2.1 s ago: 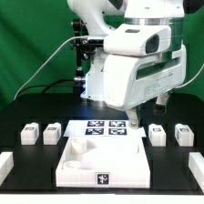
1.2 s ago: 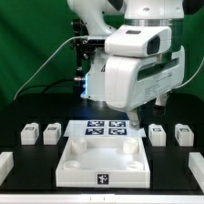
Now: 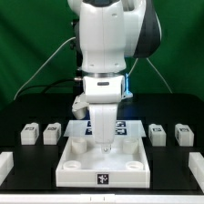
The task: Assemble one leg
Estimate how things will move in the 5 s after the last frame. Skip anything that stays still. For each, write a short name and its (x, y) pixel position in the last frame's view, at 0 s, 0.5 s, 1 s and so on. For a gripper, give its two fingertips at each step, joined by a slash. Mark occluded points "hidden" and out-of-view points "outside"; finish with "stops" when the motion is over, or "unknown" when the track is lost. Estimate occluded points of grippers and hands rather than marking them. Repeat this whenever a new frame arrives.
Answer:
white square tabletop: (103, 162) (102, 167) (102, 167) (112, 169) (148, 175) (155, 176) stops
gripper: (105, 152)/(106, 138) (105, 146)/(106, 143) (105, 145)/(105, 144) (117, 145)/(117, 144) (149, 153)/(148, 151) (149, 155)/(149, 154) (150, 160)/(147, 150) (150, 163)/(146, 147) (149, 162)/(146, 146) (164, 135)/(180, 124) (169, 130)/(196, 123)

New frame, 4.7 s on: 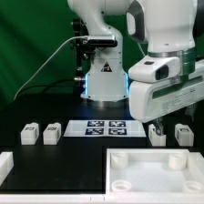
white table leg with tags: (184, 135) (184, 135) (184, 135) (184, 135) (184, 135) (184, 135) (186, 135) (185, 132) (182, 122) (177, 105) (172, 87)
gripper: (165, 134)/(186, 124) (173, 124)/(201, 120) (172, 123)/(200, 119) (171, 122)/(199, 119) (174, 127)/(202, 124) (174, 132)/(200, 129) (181, 131)/(193, 130) (181, 131)/(193, 130) (172, 106)/(185, 103) (164, 99)/(177, 97) (161, 85)/(177, 82)

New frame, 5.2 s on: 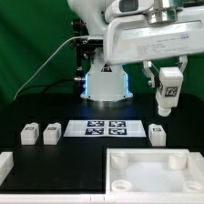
white table leg with tags: (169, 90) (172, 98) (190, 113) (192, 133) (194, 154) (196, 161) (195, 160) (196, 164) (197, 168) (198, 170) (198, 170)
gripper: (156, 85)/(172, 83) (162, 94)/(180, 92) (178, 109)/(196, 106) (179, 136)/(197, 133) (183, 151)/(201, 148) (183, 154)/(202, 151) (182, 153)/(200, 150) (182, 157)/(199, 155) (184, 163)/(202, 160) (183, 164)/outside (173, 165)/outside

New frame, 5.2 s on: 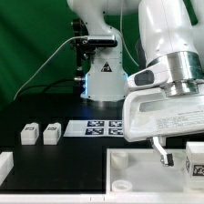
white table leg with tags: (198, 170) (198, 170) (198, 170) (198, 170) (197, 169) (196, 169) (194, 168) (194, 168) (195, 168) (195, 168) (194, 168)
gripper: (173, 165)/outside (177, 152)/outside (180, 155)/outside (178, 158)/outside (187, 156)/outside (186, 154)/outside (193, 151)/outside (202, 152)/outside (188, 149)/outside (176, 157)/outside (179, 158)/outside

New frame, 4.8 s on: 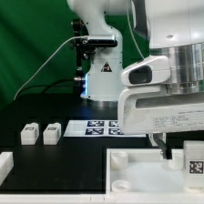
gripper: (170, 159)/outside (182, 157)/(202, 158) (184, 154)/(191, 160) (184, 153)/(195, 162) (174, 156)/outside (177, 164)/outside (184, 161)/(202, 165) (195, 162)/(198, 170) (189, 156)/outside (177, 156)/outside (177, 165)/outside

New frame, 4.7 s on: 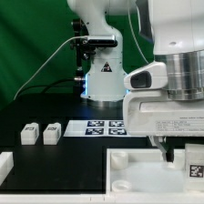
white square tabletop: (155, 176) (155, 176) (155, 176) (155, 176) (155, 176) (155, 176) (155, 176) (154, 176) (154, 175) (153, 171) (150, 173)
white table leg with tags: (196, 171) (194, 171) (193, 171) (193, 171) (194, 171) (194, 171) (195, 171) (194, 171) (194, 171) (193, 171) (189, 170)
gripper: (174, 162)/outside (181, 164)/outside (184, 160)/(195, 167) (190, 157)/(188, 166) (192, 156)/(187, 169) (185, 154)/outside (177, 160)/outside (188, 160)/outside (194, 161)/(202, 169) (202, 162)/(200, 171) outside/(200, 173)

